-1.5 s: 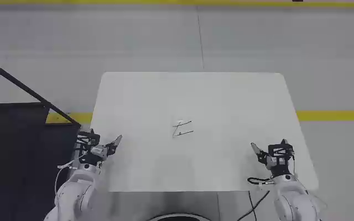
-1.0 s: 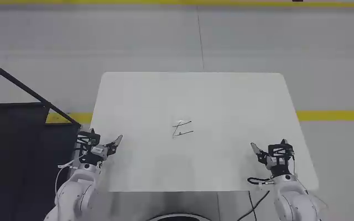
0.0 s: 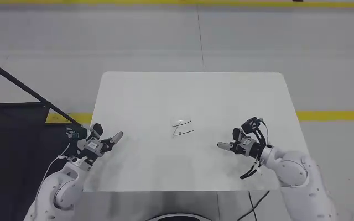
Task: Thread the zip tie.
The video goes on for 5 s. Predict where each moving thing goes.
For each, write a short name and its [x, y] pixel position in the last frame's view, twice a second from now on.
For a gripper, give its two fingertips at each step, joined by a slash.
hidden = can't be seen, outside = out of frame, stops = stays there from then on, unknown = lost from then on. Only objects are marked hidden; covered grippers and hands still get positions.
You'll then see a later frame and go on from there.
robot's right gripper: [217, 146]/[234, 131] [207, 141]/[220, 130] [200, 134]/[207, 129] [193, 131]/[199, 129] [191, 130]/[194, 129] [191, 129]/[192, 129] [196, 126]/[196, 126] [192, 127]/[197, 126] [190, 126]/[197, 124] [189, 128]/[196, 125] [187, 129]/[194, 127]

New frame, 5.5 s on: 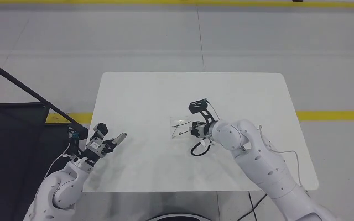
black zip tie: [182, 133] [183, 130] [184, 129] [183, 138] [182, 151] [174, 155] [168, 160] [173, 164] [173, 171] stops
robot's left gripper: [102, 124]/[126, 135] [102, 124]/[126, 135] [103, 123]/[127, 134] [115, 126]/[130, 141] [122, 130]/[134, 147] [151, 139]/[156, 156] [164, 145]/[153, 152] [163, 145]/[152, 151] [169, 159]/[152, 161] [174, 172]/[165, 171] [175, 174]/[170, 174]
robot's right gripper: [187, 130]/[193, 127] [189, 127]/[191, 126] [191, 124]/[191, 124] [192, 140]/[192, 140] [192, 152]/[192, 151] [183, 152]/[183, 152] [174, 156]/[173, 156] [184, 158]/[184, 158] [183, 165]/[183, 164] stops

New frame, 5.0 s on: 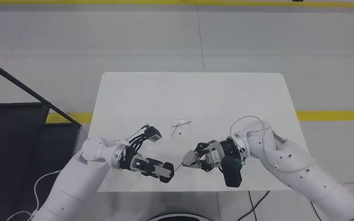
black zip tie: [173, 171] [173, 172] [175, 166] [173, 159] [171, 154] [170, 149] [171, 146] [170, 144] [170, 143] [171, 141] [174, 140]
robot's left gripper: [175, 174]/[170, 174] [174, 175]/[174, 175] [176, 169]/[176, 169] [173, 158]/[173, 158] [174, 153]/[173, 153] [172, 152]/[172, 152] [175, 149]/[175, 149] [173, 145]/[173, 145] [172, 142]/[172, 142] stops
robot's right gripper: [183, 166]/[183, 165] [183, 166]/[182, 166] [195, 175]/[188, 138] [206, 163]/[203, 116] [195, 157]/[195, 119] [194, 153]/[193, 117] [183, 137]/[183, 123] [182, 130]/[182, 127] [181, 134]/[181, 126] [178, 133]/[178, 128] [178, 129]/[178, 129]

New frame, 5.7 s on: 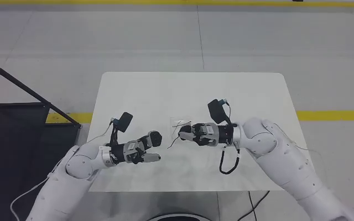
black zip tie: [178, 138] [176, 140] [175, 142] [174, 144] [173, 144] [171, 141] [169, 137] [167, 133] [166, 132] stops
robot's left gripper: [160, 135]/[158, 159] [159, 138]/[159, 163] [163, 135]/[164, 160] [171, 139]/[172, 151] [174, 145]/[174, 147] [171, 142]/[171, 142] [166, 130]/[166, 130] [170, 129]/[170, 129] [169, 126]/[169, 127] stops
robot's right gripper: [178, 134]/[178, 134] [179, 135]/[179, 135] [175, 139]/[175, 139] [174, 140]/[174, 140] [173, 140]/[173, 140] [178, 143]/[176, 130] [181, 160]/[179, 131] [166, 149]/[169, 132] [165, 146]/[166, 136] [163, 144]/[164, 138] [163, 140]/[163, 140]

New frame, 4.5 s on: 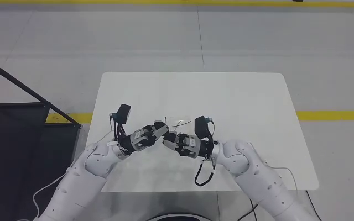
black zip tie: [165, 130] [165, 130] [164, 130] [164, 129] [164, 130] [163, 131] [163, 131] [163, 132] [161, 135] [158, 138] [154, 138]
robot's left gripper: [168, 126]/[168, 126] [168, 126]/[168, 126] [167, 120]/[167, 131] [166, 120]/[166, 128] [167, 123]/[167, 124] [166, 123]/[166, 123] [166, 120]/[167, 126] [167, 123]/[167, 123] [162, 127]/[162, 127] [162, 134]/[162, 134] [158, 131]/[158, 131]
robot's right gripper: [163, 144]/[164, 138] [163, 140]/[163, 140] [164, 140]/[164, 140] [163, 142]/[163, 142] [162, 143]/[162, 143] [162, 143]/[162, 143] [162, 143]/[162, 143] [162, 143]/[163, 143] [176, 134]/[184, 120] [183, 124]/[198, 117] [183, 125]/[203, 119]

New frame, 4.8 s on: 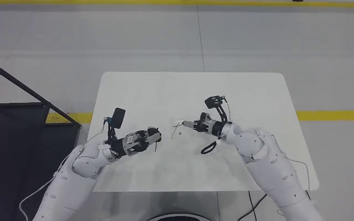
black zip tie: [157, 140] [153, 138] [153, 138] [153, 138] [153, 138] [152, 132] [152, 127] [156, 129] [158, 128] [165, 131] [169, 134]
black zip tie: [182, 124] [182, 124] [182, 124] [182, 123] [184, 119] [188, 124] [191, 128] [190, 131] [188, 130] [186, 129] [185, 131]
robot's left gripper: [161, 133]/[161, 133] [157, 131]/[157, 131] [157, 131]/[157, 131] [157, 131]/[157, 131] [157, 131]/[157, 131] [157, 130]/[157, 130] [154, 119]/[154, 119] [158, 124]/[158, 124] [159, 120]/[159, 121] [167, 127]/[167, 127] [171, 128]/[171, 128]
robot's right gripper: [182, 124]/[201, 117] [186, 122]/[197, 120] [187, 119]/[194, 119] [189, 119]/[189, 119] [191, 115]/[191, 115] [198, 122]/[198, 122] [202, 126]/[202, 126] [202, 129]/[202, 129] [200, 126]/[200, 126] [198, 128]/[198, 128] [197, 129]/[197, 129]

